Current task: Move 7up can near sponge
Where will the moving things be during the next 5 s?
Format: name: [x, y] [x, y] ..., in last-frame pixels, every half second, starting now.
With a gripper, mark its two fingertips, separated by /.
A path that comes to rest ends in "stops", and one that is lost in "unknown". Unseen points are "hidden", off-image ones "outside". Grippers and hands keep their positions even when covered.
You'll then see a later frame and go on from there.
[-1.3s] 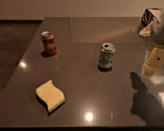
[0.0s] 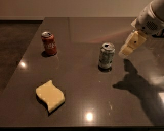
silver-green 7up can: [106, 56] [106, 56] [106, 56] [106, 55] [107, 54] [103, 51] [95, 51] [94, 53] [90, 58] [84, 63] [79, 67]
robot gripper: [121, 55]/[125, 42] [114, 57]/[118, 44] [106, 58]/[111, 45] [103, 60]/[107, 48] [103, 57]/[106, 49] [99, 54]/[102, 47] [92, 54]/[95, 46] [90, 56]/[93, 48] [87, 61]/[89, 53] [81, 67]/[84, 58] [76, 72]/[79, 62]

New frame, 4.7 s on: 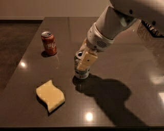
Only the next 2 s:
silver-green 7up can: [82, 64] [78, 68] [74, 71] [72, 72] [69, 72]
robot gripper: [79, 69]/[82, 59] [75, 73]/[78, 63] [72, 75]/[74, 65] [69, 77]/[72, 66] [67, 77]/[69, 66]

